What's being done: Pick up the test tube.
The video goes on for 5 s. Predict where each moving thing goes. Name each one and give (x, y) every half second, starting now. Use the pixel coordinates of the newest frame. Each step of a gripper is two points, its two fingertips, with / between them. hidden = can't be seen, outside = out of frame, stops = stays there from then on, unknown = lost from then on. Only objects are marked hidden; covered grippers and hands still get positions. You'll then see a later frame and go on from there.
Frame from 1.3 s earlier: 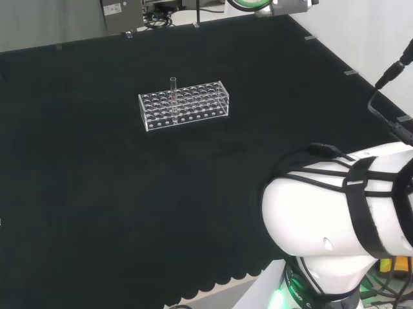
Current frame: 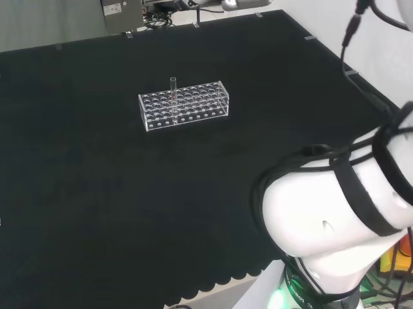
clear glass test tube: (174, 100) (174, 100) (174, 100) (174, 100) (174, 100) (174, 100) (174, 100) (174, 100) (174, 101) (168, 90) (168, 74)
robot gripper: outside outside (168, 41)/(174, 19) (168, 62)/(173, 39) (167, 83)/(171, 58) (165, 98)/(169, 72) (169, 99)/(170, 77) (169, 97)/(170, 83) (168, 96)/(170, 87) (165, 86)/(167, 78) (166, 74)/(169, 67)

